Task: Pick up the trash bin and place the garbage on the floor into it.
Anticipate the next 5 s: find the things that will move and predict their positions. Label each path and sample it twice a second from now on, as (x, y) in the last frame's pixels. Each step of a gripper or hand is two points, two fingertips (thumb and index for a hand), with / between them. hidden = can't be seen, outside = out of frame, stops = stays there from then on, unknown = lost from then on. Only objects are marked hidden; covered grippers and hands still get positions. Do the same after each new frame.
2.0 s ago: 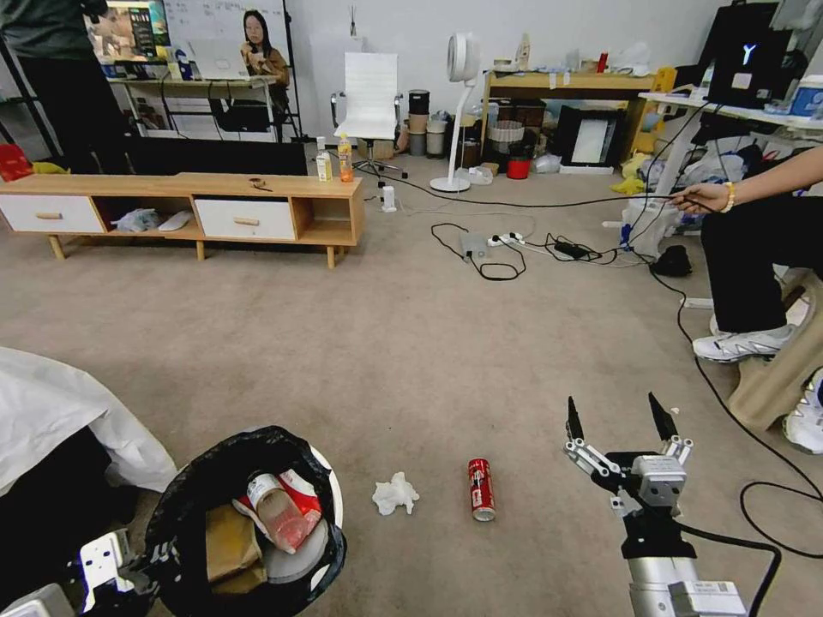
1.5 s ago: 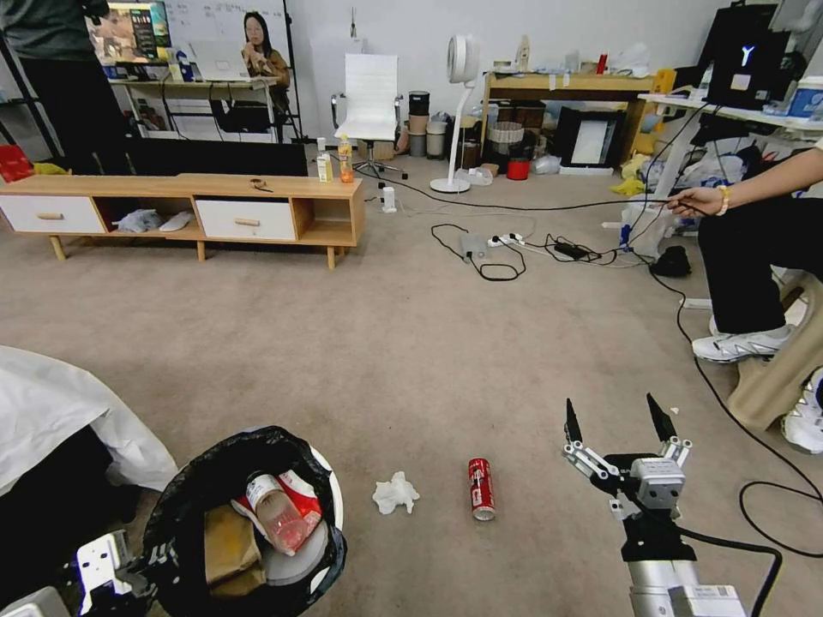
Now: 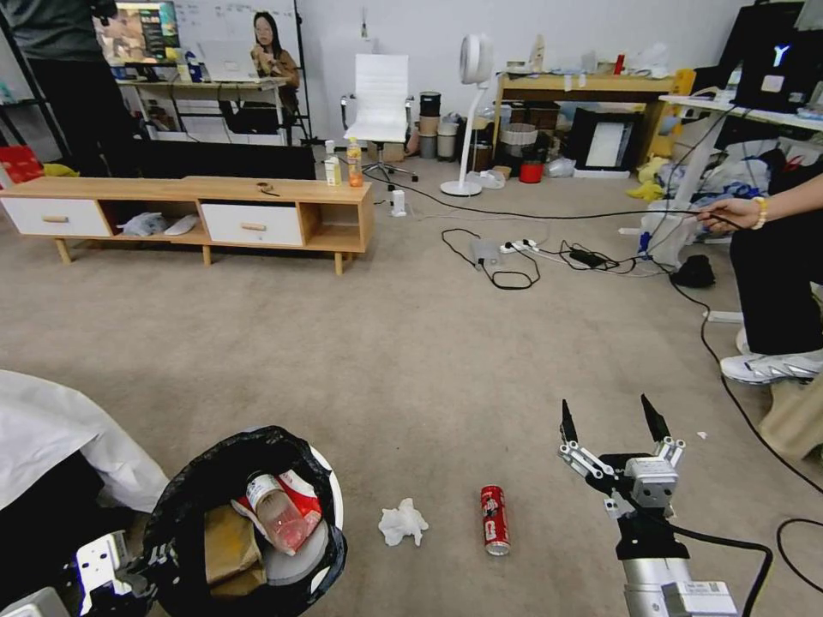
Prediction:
red soda can: (495, 521) (512, 525) stops
crumpled white tissue: (403, 522) (418, 522) stops
human hand with bracelet: (698, 210)/(698, 219) (732, 216)/(733, 225) (738, 216)/(738, 226) stops
robot's right gripper: (644, 404)/(565, 407) (642, 405)/(565, 409) (644, 403)/(568, 406) (604, 435)/(541, 433) (549, 489)/(494, 480) (563, 511)/(512, 500) (565, 517)/(517, 505) (561, 528)/(516, 517) (541, 529)/(498, 520) (534, 531)/(492, 522) (531, 534)/(495, 527)

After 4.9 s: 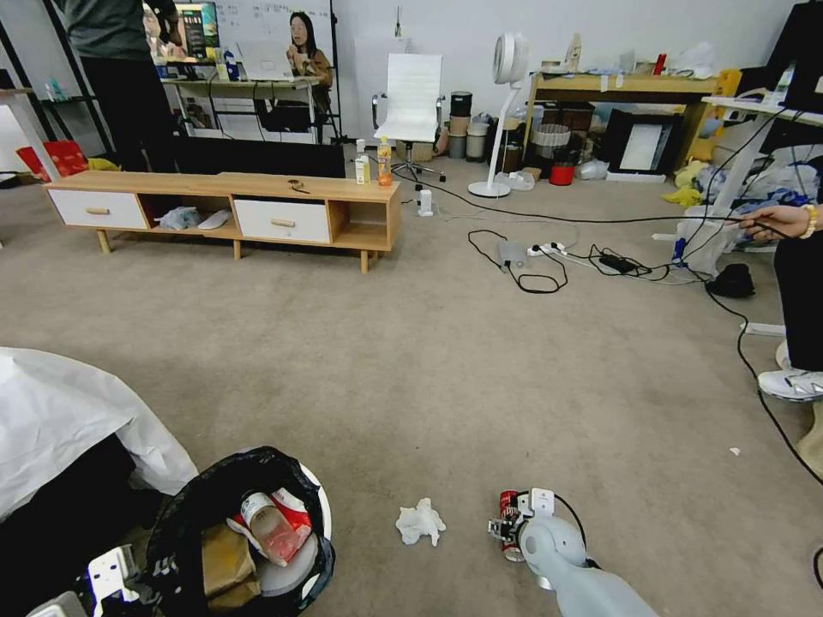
trash bin with black liner: (240, 542) (242, 542) (243, 539) (245, 534) (247, 529) (251, 527) (254, 525) stops
red soda can: (513, 526) (512, 526) (518, 517) (500, 460) (477, 390) (392, 373) (304, 381) (272, 440) (266, 479) (268, 487) (272, 492)
robot's left gripper: (172, 551)/(174, 550) (175, 550)/(176, 549) (175, 549)/(177, 548) (176, 541)/(178, 540) (178, 536)/(179, 535) (184, 532)/(185, 531) (187, 530)/(188, 529) (185, 526)/(186, 525) (185, 524)/(186, 523) stops
robot's right gripper: (533, 534)/(492, 525) (522, 536)/(503, 532) (523, 533)/(510, 530) (535, 482)/(522, 480) (498, 410)/(484, 411) (406, 360)/(389, 366) (319, 385)/(301, 396) (289, 434)/(270, 448) (286, 467)/(269, 482) (285, 486)/(268, 501) (288, 496)/(272, 510)

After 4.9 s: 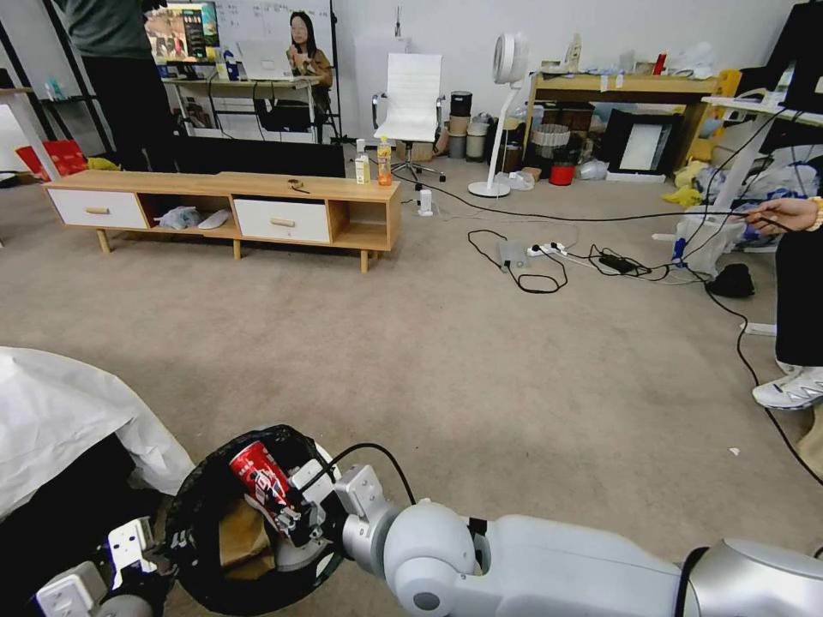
trash bin with black liner: (257, 521) (259, 522) (259, 522) (259, 522) (260, 523) (261, 524) (262, 524) (261, 524) (253, 527) (237, 533) (224, 538)
red soda can: (271, 491) (274, 495) (285, 492) (286, 495) (287, 497) (291, 498) (300, 495) (307, 496) (301, 497) (288, 503) (276, 506)
robot's left gripper: (190, 523)/(192, 522) (192, 524)/(193, 523) (191, 524)/(193, 523) (191, 524)/(193, 524) (194, 524)/(195, 523) (196, 526)/(197, 525) (198, 526)/(200, 525) (196, 527)/(197, 526) (188, 530)/(189, 529) (167, 539)/(169, 538) (154, 542)/(155, 542)
robot's right gripper: (287, 493)/(271, 507) (288, 499)/(273, 513) (300, 494)/(285, 507) (300, 498)/(285, 512) (304, 494)/(263, 532) (307, 481)/(255, 529) (284, 472)/(227, 524) (302, 429)/(243, 474) (350, 385)/(292, 420) (402, 339)/(344, 363) (425, 382)/(372, 398)

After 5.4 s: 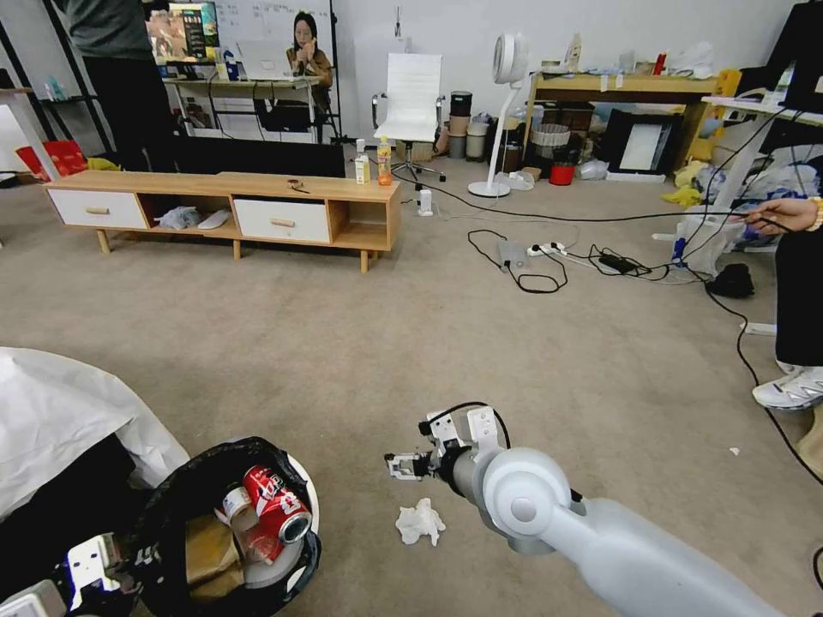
trash bin with black liner: (225, 535) (229, 532) (232, 533) (234, 535) (234, 536) (234, 537) (234, 538) (235, 539) (236, 540) (238, 539) (242, 536)
red soda can: (276, 503) (280, 501) (284, 502) (285, 504) (285, 505) (286, 506) (286, 507) (286, 508) (287, 509) stops
crumpled white tissue: (419, 522) (419, 522) (419, 522) (419, 522) (419, 522) (419, 522) (419, 522) (419, 522) (420, 522) (421, 519) (410, 496)
robot's left gripper: (155, 539)/(157, 538) (161, 536)/(162, 535) (164, 538)/(166, 537) (167, 539)/(169, 538) (168, 541)/(169, 540) (168, 542)/(170, 541) (168, 543)/(170, 542) (167, 544)/(169, 543) (168, 545)/(170, 545) (169, 546)/(171, 546) (175, 543)/(176, 542)
robot's right gripper: (437, 446)/(387, 459) (444, 474)/(397, 486) (447, 485)/(403, 495) (441, 501)/(397, 511) (438, 502)/(396, 513) (440, 506)/(399, 516) (443, 511)/(403, 522) (438, 511)/(403, 521) (428, 519)/(414, 523) (424, 524)/(424, 524) (417, 505)/(416, 505)

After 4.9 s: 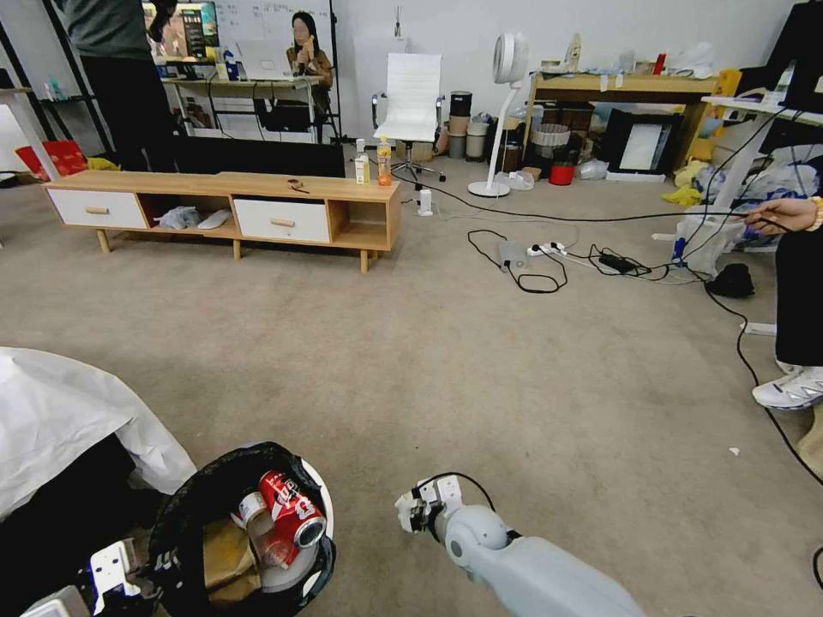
trash bin with black liner: (242, 537) (245, 532) (249, 527) (252, 521) (251, 509) (251, 501) (253, 502) (254, 504) (256, 508) (258, 512) (253, 515)
red soda can: (292, 508) (295, 503) (299, 499) (302, 492) (302, 478) (300, 469) (298, 467) (293, 467) (291, 468) stops
crumpled white tissue: (413, 510) (401, 440) (353, 397) (270, 423) (242, 481) (260, 508) (278, 514) (273, 527) (269, 550) stops
human hand with bracelet: (746, 211)/(746, 220) (745, 211)/(745, 220) (745, 211)/(745, 220) (745, 211)/(745, 220) (746, 211)/(746, 220) (746, 211)/(746, 220) (746, 211)/(746, 220) (746, 211)/(746, 220) (746, 211)/(746, 220) (746, 211)/(746, 220) (774, 199)/(775, 208)
robot's left gripper: (174, 545)/(176, 544) (177, 538)/(178, 537) (183, 532)/(185, 531) (186, 526)/(188, 525) (184, 512)/(185, 511) (186, 504)/(187, 503) (189, 506)/(190, 505) (190, 509)/(192, 508) (193, 513)/(194, 512) stops
robot's right gripper: (414, 515)/(414, 515) (430, 444)/(429, 444) (355, 390)/(355, 390) (276, 411)/(276, 411) (248, 488)/(247, 489) (268, 506)/(268, 506) (295, 513)/(293, 514) (304, 494)/(273, 519) (318, 481)/(262, 525) (324, 448)/(266, 487) (358, 357)/(298, 383)

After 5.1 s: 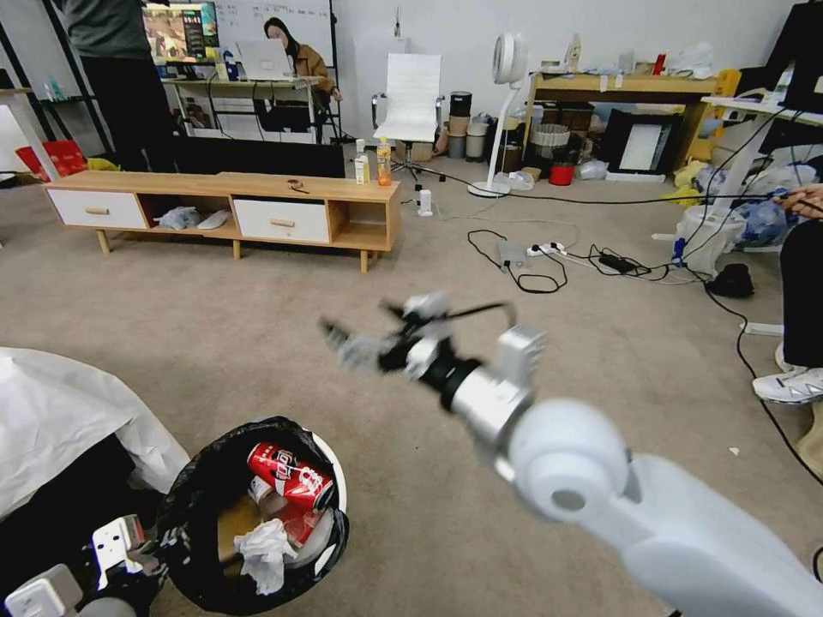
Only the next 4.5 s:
crumpled white tissue: (265, 555) (257, 563) (261, 571) (270, 571) (273, 568) (274, 568) (274, 570) (271, 570) stops
human hand with bracelet: (781, 197)/(782, 206) (805, 192)/(805, 199) (795, 198)/(798, 205) (786, 201)/(788, 209) (781, 203)/(783, 211) (732, 195)/(732, 203) (671, 185)/(670, 193) (641, 181)/(639, 189) (630, 181)/(629, 189) (639, 186)/(638, 194)
robot's left gripper: (188, 519)/(189, 518) (174, 525)/(175, 524) (175, 530)/(177, 529) (186, 526)/(188, 525) (191, 522)/(193, 522) (192, 522)/(193, 521) (192, 523)/(194, 522) (191, 525)/(193, 524) (186, 524)/(188, 523) (182, 525)/(183, 525)
robot's right gripper: (377, 321)/(316, 340) (595, 178)/(528, 174) (690, 273)/(603, 278) (682, 363)/(595, 368) (685, 400)/(600, 400) (678, 408)/(597, 407) (677, 408)/(595, 407) (672, 405)/(591, 404) (650, 397)/(573, 400) (640, 393)/(564, 399)

